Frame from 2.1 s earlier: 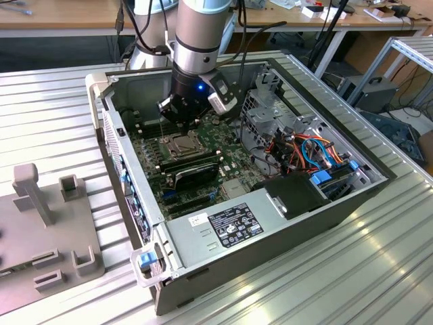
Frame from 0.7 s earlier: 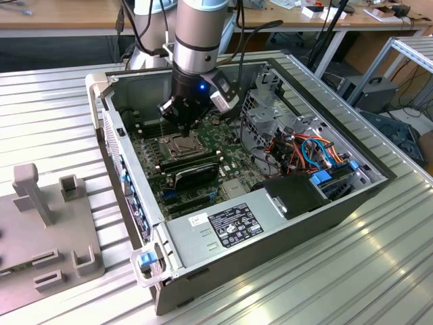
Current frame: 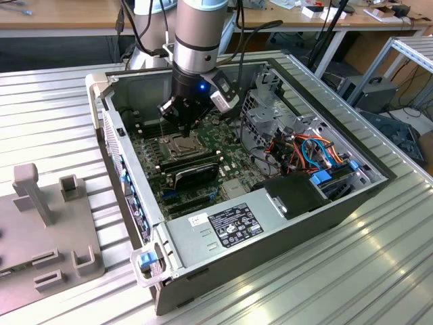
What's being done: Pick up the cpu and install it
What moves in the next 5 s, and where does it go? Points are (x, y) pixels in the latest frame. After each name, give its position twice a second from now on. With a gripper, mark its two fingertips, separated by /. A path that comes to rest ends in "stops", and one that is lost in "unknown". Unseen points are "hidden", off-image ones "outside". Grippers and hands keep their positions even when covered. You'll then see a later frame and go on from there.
gripper: (185, 133)/(185, 134) (185, 134)/(185, 134) (185, 134)/(185, 134) (185, 134)/(185, 134) (181, 135)/(181, 135) (177, 136)/(177, 136) (177, 136)/(177, 136) (177, 136)/(177, 136) (176, 135)/(175, 135) (174, 135)/(174, 135) (172, 135)/(172, 135)

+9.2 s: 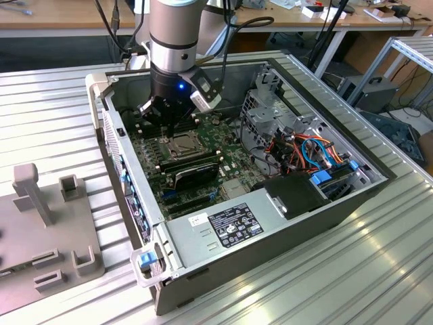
gripper: (170, 134)/(169, 134) (169, 133)/(169, 133) (168, 133)/(168, 133) (164, 134)/(164, 135) (162, 134)/(161, 134) (161, 133)/(160, 134) (161, 132)/(160, 132) (161, 128)/(161, 128) (158, 122)/(158, 122) stops

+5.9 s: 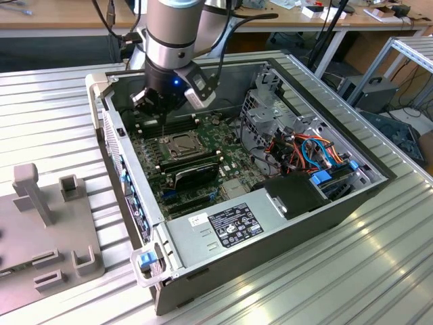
metal CPU socket lever: (164, 126) (167, 127) (170, 127) (173, 128) stops
gripper: (161, 121)/(161, 121) (168, 119)/(168, 119) (170, 119)/(170, 119) (171, 121)/(171, 121) stops

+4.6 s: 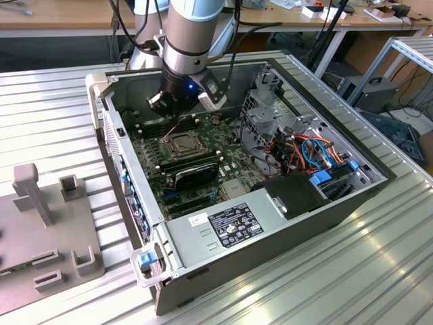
gripper: (173, 121)/(173, 121) (174, 122)/(173, 122) (175, 122)/(175, 122) (176, 122)/(176, 122) (177, 122)/(176, 122) (176, 124)/(176, 124) (177, 125)/(177, 125) (179, 125)/(178, 125) stops

